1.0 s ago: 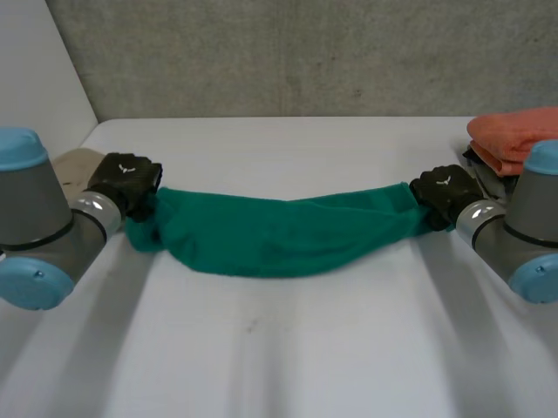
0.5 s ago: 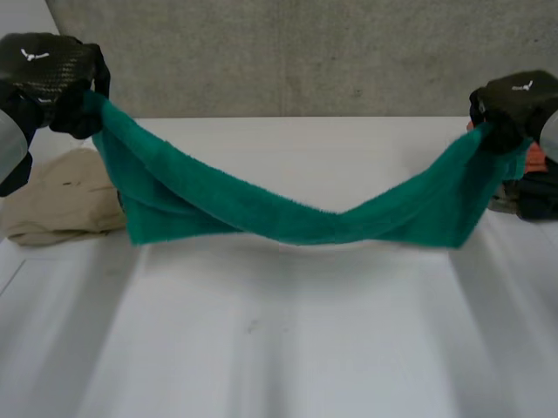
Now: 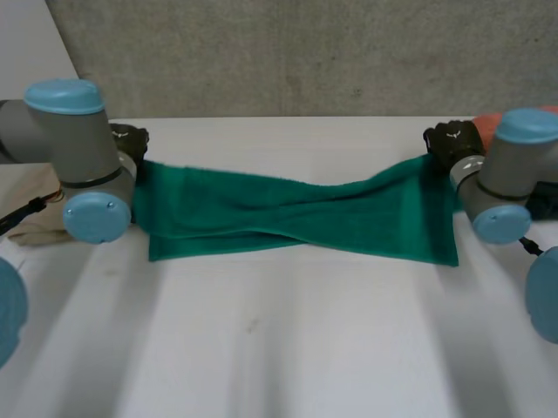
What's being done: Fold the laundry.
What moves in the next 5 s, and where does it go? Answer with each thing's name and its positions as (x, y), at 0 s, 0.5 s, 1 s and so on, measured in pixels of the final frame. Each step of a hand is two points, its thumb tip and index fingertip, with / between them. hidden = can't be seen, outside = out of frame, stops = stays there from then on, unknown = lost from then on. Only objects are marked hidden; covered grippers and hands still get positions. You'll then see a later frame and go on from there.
green towel: (301, 214) (303, 213) (297, 211) (293, 209) (304, 198) (332, 166) (316, 191) (306, 196) (301, 188) (297, 187) (304, 215)
left black-gloved robot hand: (139, 174)/(143, 161) (148, 177)/(158, 108) (152, 191)/(164, 123) (155, 206)/(169, 139) (160, 220)/(175, 162) (173, 219)/(184, 195) (153, 192)/(165, 176) (149, 189)/(160, 175) (154, 202)/(164, 186) (148, 222)/(157, 203) (133, 246)/(148, 231)
right black-gloved robot hand: (439, 169)/(431, 154) (450, 207)/(432, 150) (440, 229)/(428, 184) (430, 231)/(422, 200) (421, 172)/(412, 156) outside (447, 114)/(439, 101) (453, 136)/(444, 124) (461, 173)/(454, 161) (476, 202)/(470, 191) (508, 240)/(498, 229)

